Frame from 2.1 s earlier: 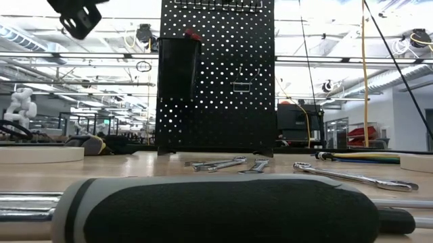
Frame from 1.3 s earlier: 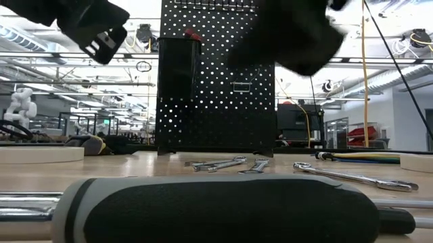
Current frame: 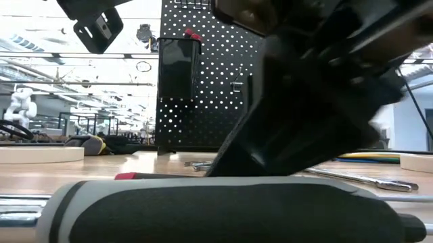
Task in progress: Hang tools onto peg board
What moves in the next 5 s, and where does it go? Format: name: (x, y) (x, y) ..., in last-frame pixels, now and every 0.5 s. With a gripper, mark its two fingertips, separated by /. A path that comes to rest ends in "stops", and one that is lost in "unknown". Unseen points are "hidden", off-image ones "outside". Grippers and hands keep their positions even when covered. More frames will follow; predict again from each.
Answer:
red and black screwdriver: (281, 193) (274, 49) hidden hidden hidden hidden hidden hidden hidden hidden hidden
robot's right gripper: (207, 202)/(208, 198) (195, 58)/(196, 61) outside outside outside outside outside outside outside outside outside

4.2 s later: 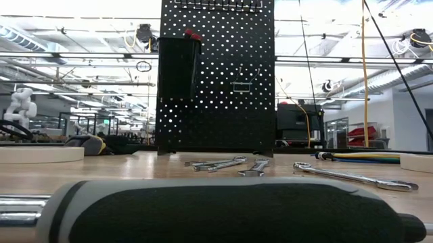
red and black screwdriver: hidden hidden hidden (238, 1) hidden (186, 2) (189, 5) (188, 33) (186, 63) stops
robot's left gripper: outside outside outside outside outside outside (141, 15)/(142, 3) (149, 20)/(151, 8) (143, 13)/outside (140, 13)/outside (137, 4)/outside
robot's right gripper: outside outside outside outside outside outside outside outside outside/(190, 1) outside outside

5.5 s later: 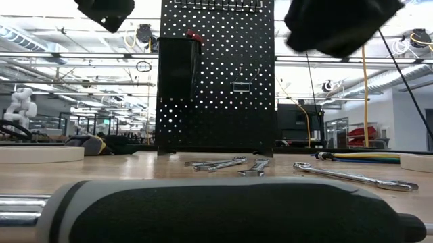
red and black screwdriver: (406, 227) (383, 218) (361, 209) hidden hidden hidden hidden hidden hidden hidden hidden
robot's left gripper: (131, 9)/outside outside outside outside outside outside outside outside outside outside outside
robot's right gripper: outside/(288, 50) (377, 163)/(324, 161) (329, 228)/(320, 220) (280, 163)/(280, 162) outside outside outside outside outside outside outside

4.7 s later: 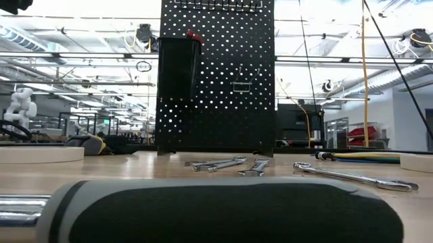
red and black screwdriver: hidden hidden hidden hidden hidden hidden (161, 2) (164, 2) (168, 1) (183, 2) (188, 11)
robot's left gripper: outside outside outside outside outside outside outside outside (130, 15)/outside (134, 21)/(131, 5) (137, 22)/(135, 7)

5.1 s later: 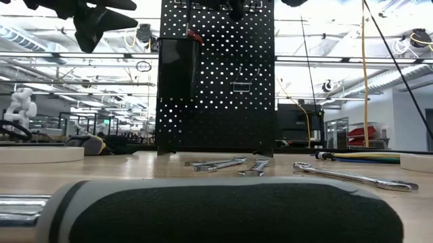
gray and black handled tool: (196, 217) (196, 217) (196, 217) (196, 217) (196, 217) (196, 217) (195, 215) (194, 208) hidden hidden hidden
red and black screwdriver: (189, 14) (179, 46) (173, 65) (173, 65) (173, 65) (173, 65) hidden hidden hidden (173, 65) (173, 65)
robot's left gripper: (137, 22)/(135, 7) (138, 21)/(136, 6) (137, 22)/(135, 7) (117, 16)/outside (111, 33)/(94, 12) (96, 26)/(72, 2) (74, 30)/(42, 4) (71, 38)/(38, 14) (77, 31)/(45, 7) outside outside
robot's right gripper: outside outside/(194, 3) outside outside outside outside outside/(6, 11) outside/(38, 212) (113, 225)/(125, 221) (195, 4)/(199, 7) outside

